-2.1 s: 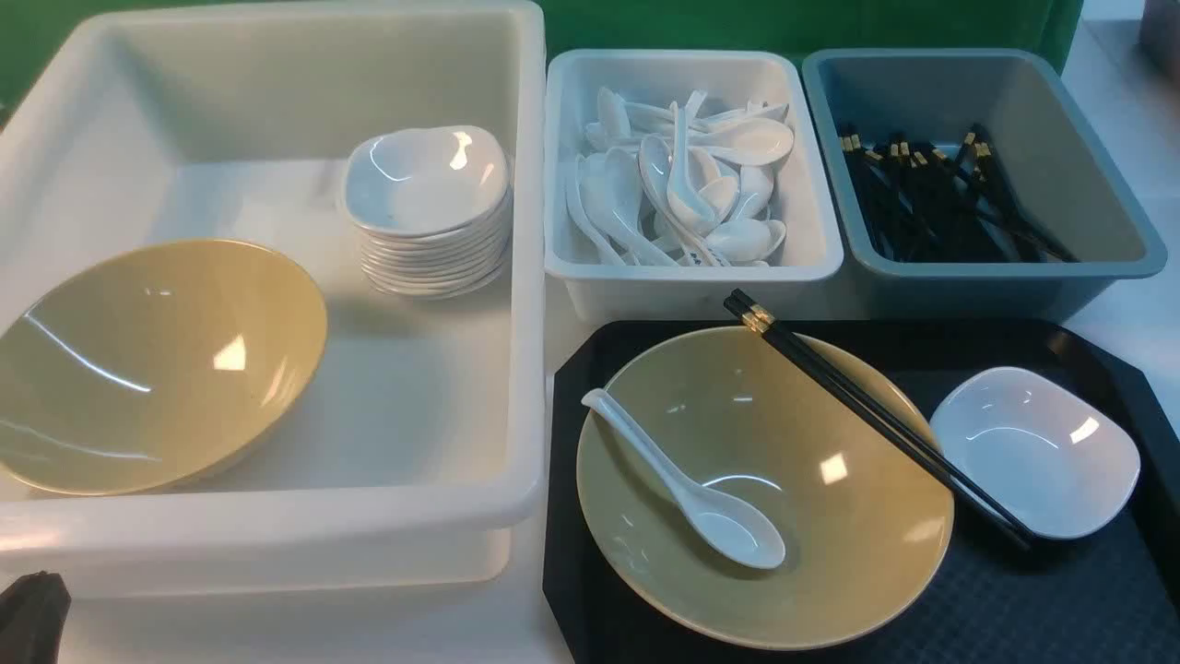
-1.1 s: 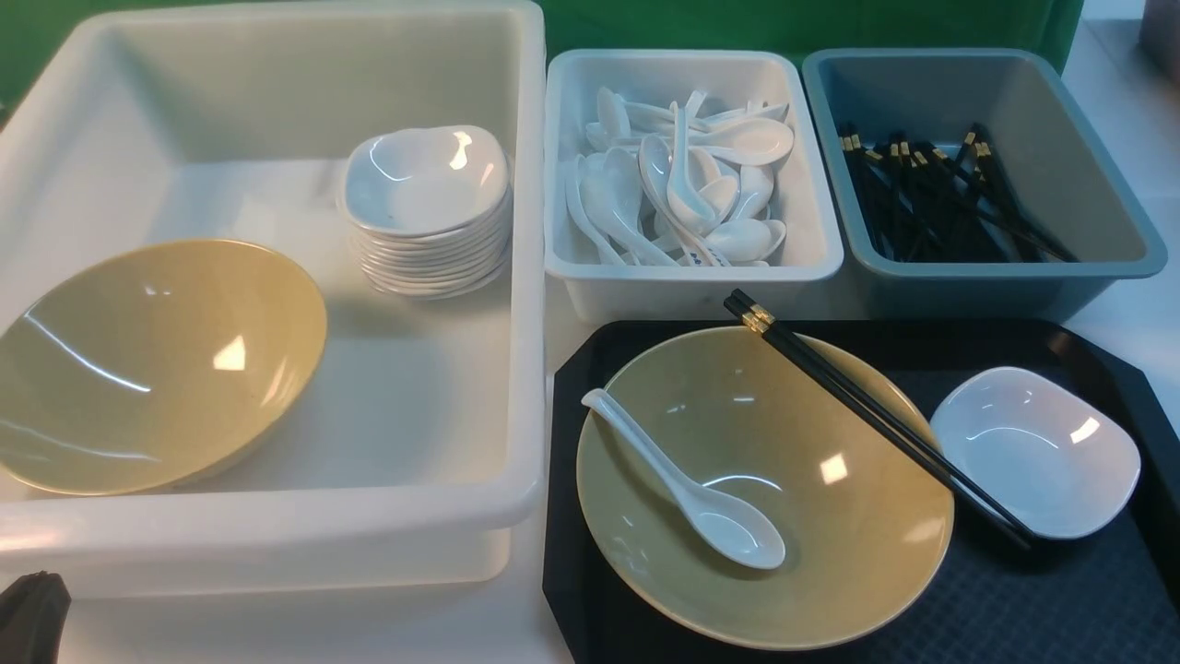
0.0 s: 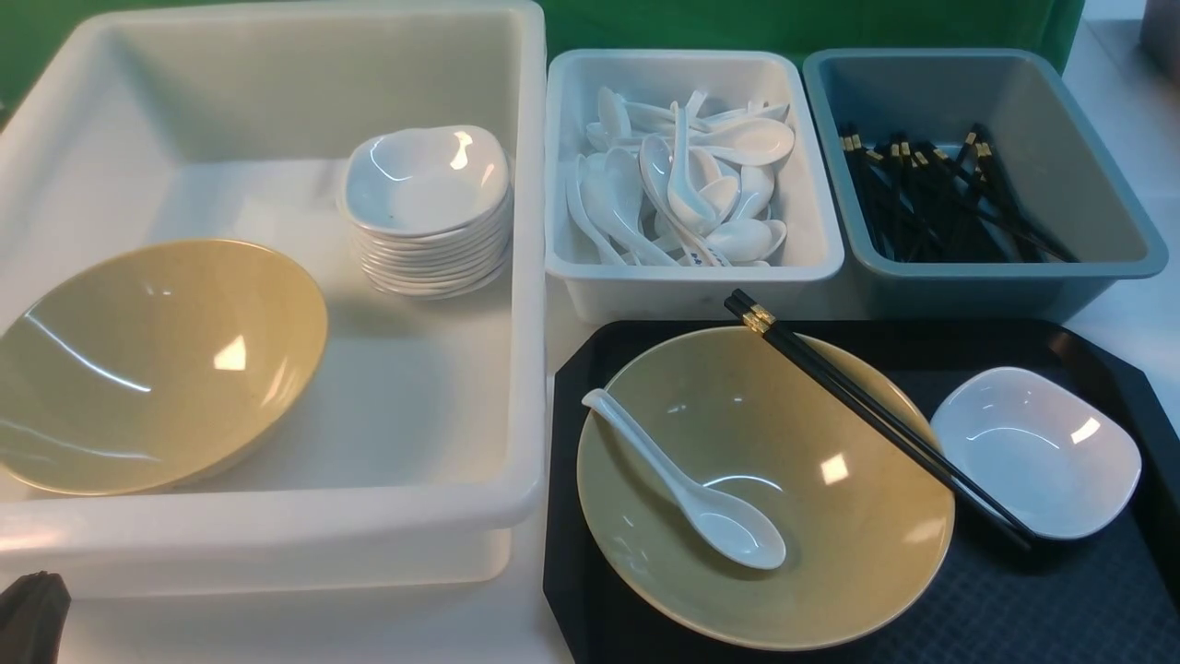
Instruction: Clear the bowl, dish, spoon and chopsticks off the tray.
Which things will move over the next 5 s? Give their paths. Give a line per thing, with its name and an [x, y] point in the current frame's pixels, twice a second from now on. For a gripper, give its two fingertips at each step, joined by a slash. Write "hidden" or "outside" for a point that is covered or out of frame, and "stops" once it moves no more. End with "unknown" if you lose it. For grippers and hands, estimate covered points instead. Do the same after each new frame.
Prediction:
black chopsticks: [879, 419] [879, 419] [879, 419] [879, 419] [879, 419] [879, 419] [874, 423] [905, 322] [962, 147] [945, 115] [903, 171]
robot's left gripper: [46, 598]/[46, 598] [48, 598]/[49, 598] [124, 555]/[124, 555] [39, 473]/[39, 473] [59, 436]/[59, 436] [404, 435]/[404, 435] [432, 479]/[432, 480] [427, 451]/[427, 452] [549, 374]/[549, 374] [733, 161]/[733, 161] [578, 151]/[579, 152]
robot's right gripper: outside outside outside outside outside [894, 371]/[903, 355] [822, 427]/[856, 373] [839, 418]/[853, 401] [891, 183]/[907, 171] [937, 12]/[958, 10] [957, 102]/[1037, 89]

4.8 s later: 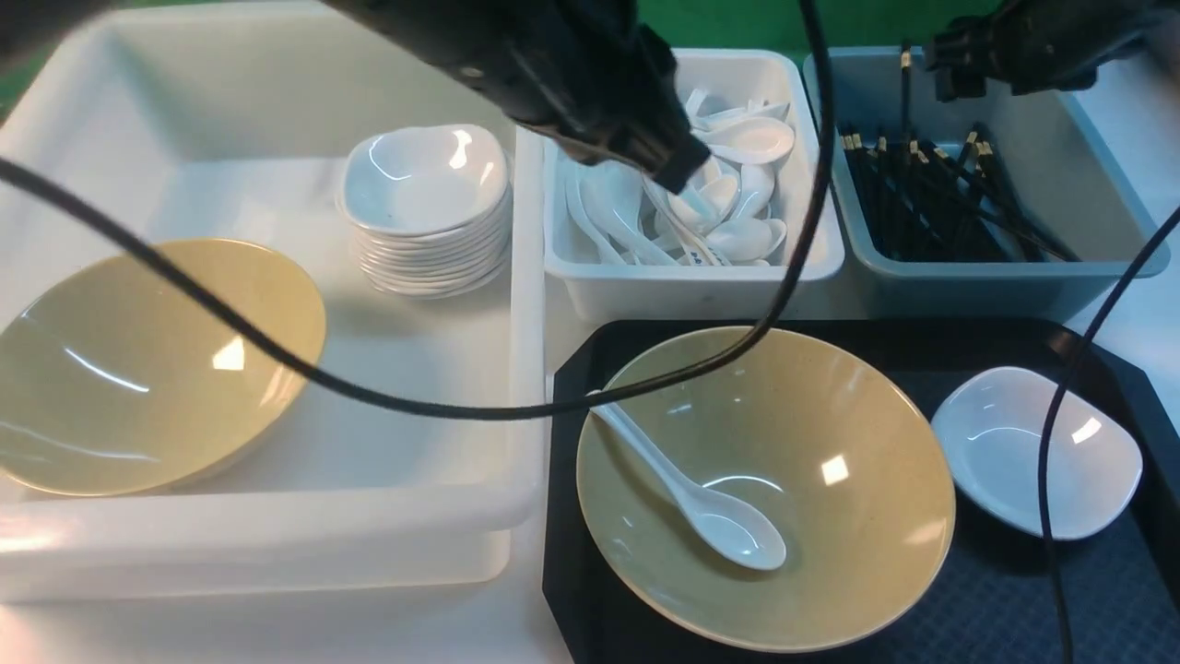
black chopsticks: [905, 153] [899, 197] stops
white soup spoon: [695, 491] [695, 491] [695, 491] [695, 491] [687, 405] [665, 129] [692, 166] stops
large tan bowl: [765, 489] [765, 489] [765, 489] [765, 489] [765, 489] [765, 489] [765, 489] [765, 489] [765, 489] [761, 444] [273, 129]
robot's left gripper: [665, 134]/[665, 134] [410, 347]/[411, 347] [321, 533]/[321, 534] [365, 521]/[366, 522] [371, 498]/[372, 499] [404, 509]/[404, 509] [471, 358]/[475, 360] [659, 303]/[712, 349] [650, 365]/[692, 412] [699, 309]/[700, 311] [55, 40]/[57, 39]
robot's right gripper: [939, 88]/[1006, 86] [886, 109]/[950, 87] [732, 493]/[757, 426] [644, 499]/[671, 442] [633, 443]/[642, 421] [628, 9]/outside [692, 32]/[761, 3] [952, 44]/[1007, 1] [1140, 325]/[1166, 297] [1124, 304]/[1145, 283] [896, 239]/[899, 231]

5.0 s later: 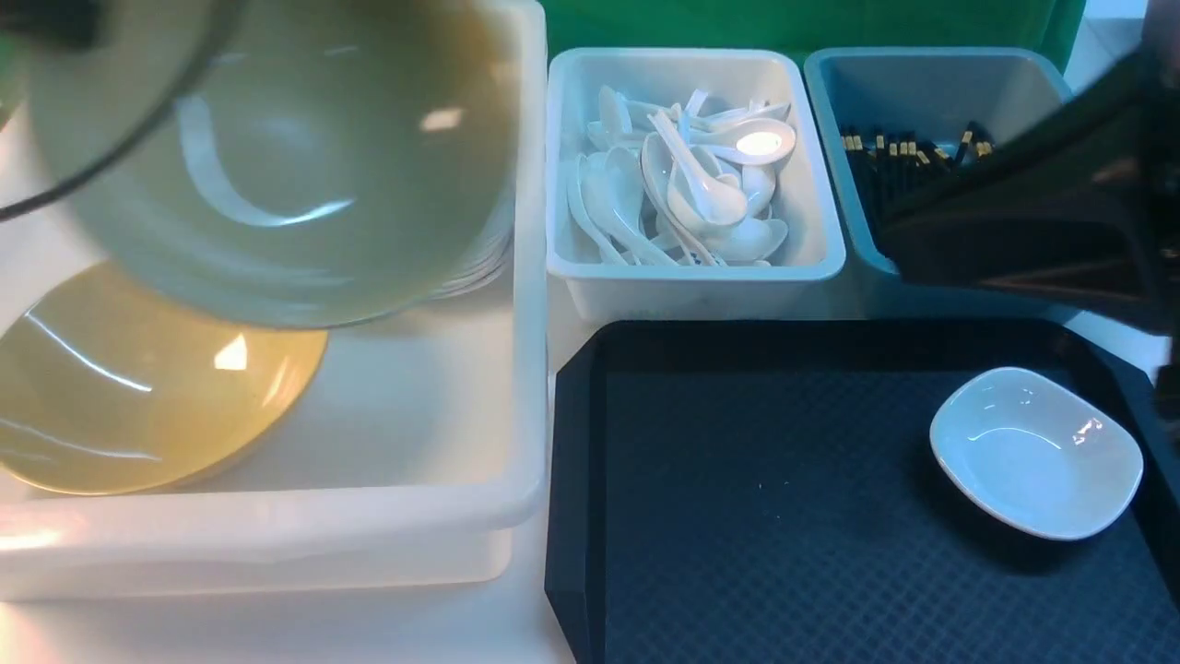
large tan bowl: [273, 129] [147, 289] [155, 342] [160, 363] stops
small white dish: [1034, 452] [1034, 452] [1034, 452] [1034, 452] [1034, 452] [1034, 452] [1034, 452] [1042, 468] [857, 352] [544, 147] [402, 94]
robot's left gripper: [55, 40]/[57, 39] outside outside outside [370, 161]/[373, 162] [842, 329]/[844, 330] [954, 379]/[1002, 432] [943, 417]/[986, 453] [959, 309]/[961, 310] outside [320, 62]/[322, 62]
robot's right gripper: [896, 239]/[899, 231] [800, 257]/[803, 249] [811, 274]/[814, 265] [845, 318]/[847, 308] [1012, 287]/[1017, 278] outside outside outside outside [939, 322]/[945, 310] [837, 258]/[843, 247]

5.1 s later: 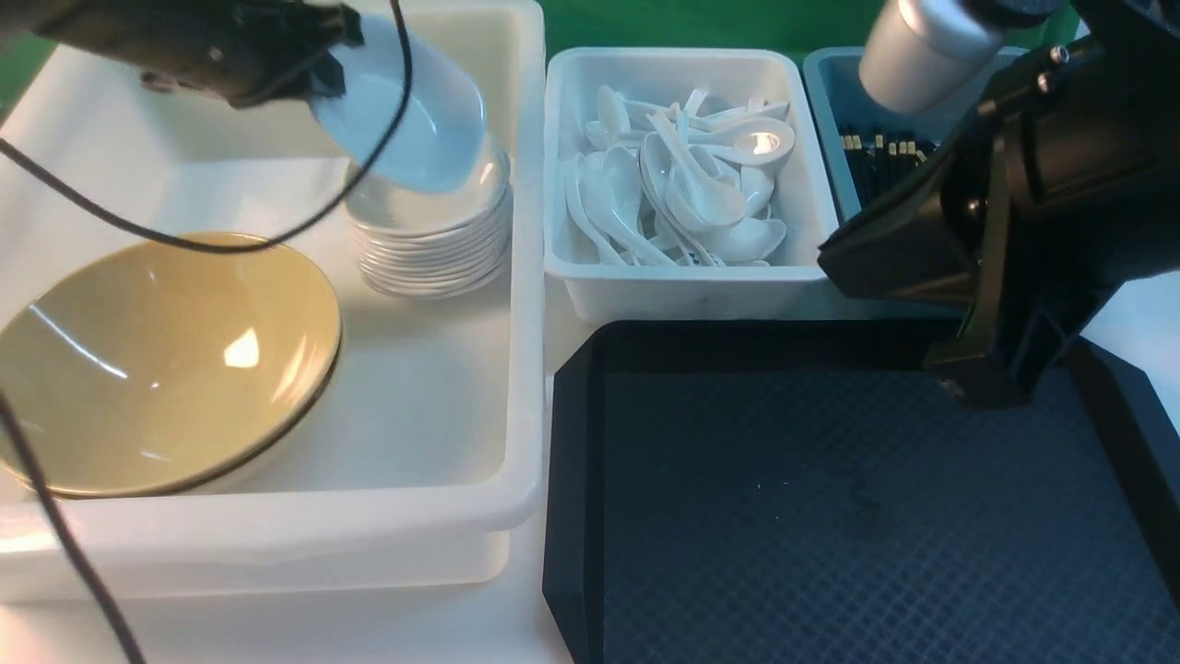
small white dish: [396, 103] [420, 175] stops
robot's left gripper: [336, 88]/[341, 87] [332, 147]/[401, 144] [264, 1]/[285, 8] [63, 243]/[63, 243] outside outside stops
robot's right gripper: [840, 266]/[846, 255] [865, 315]/[873, 302] [872, 328]/[880, 312] [963, 315]/[973, 295] [1178, 326]/outside [1155, 398]/[1173, 369] [1151, 410]/[1169, 378] outside outside outside outside

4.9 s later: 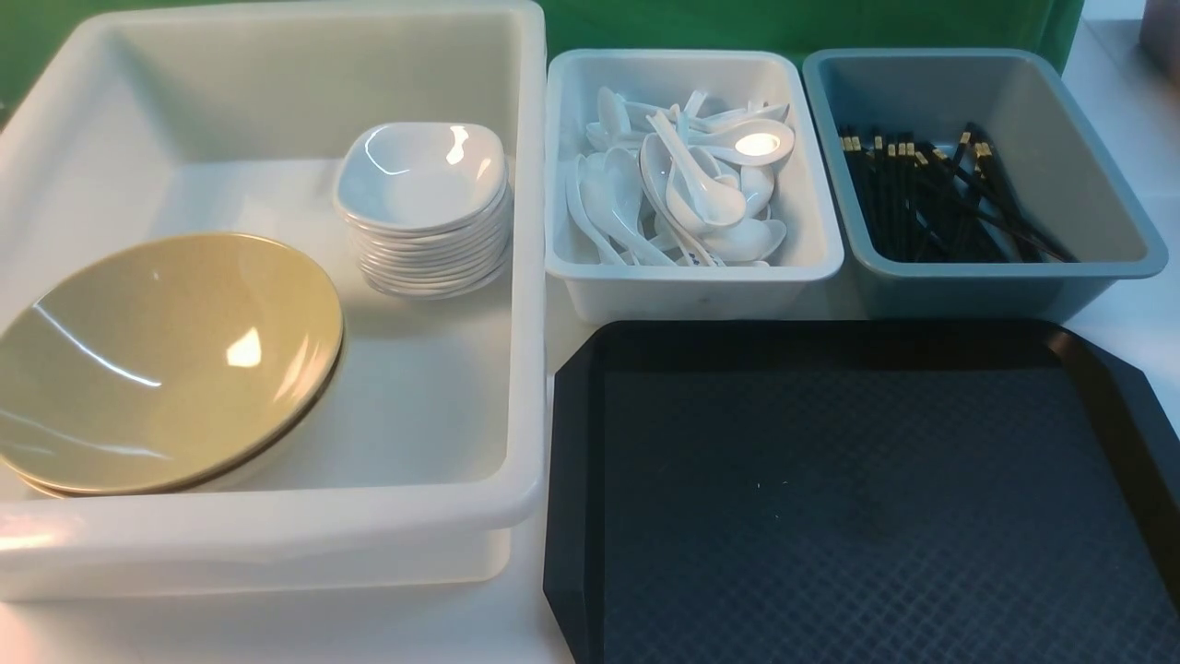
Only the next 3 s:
robot's left gripper: outside outside outside [53, 599]/[53, 599] stops

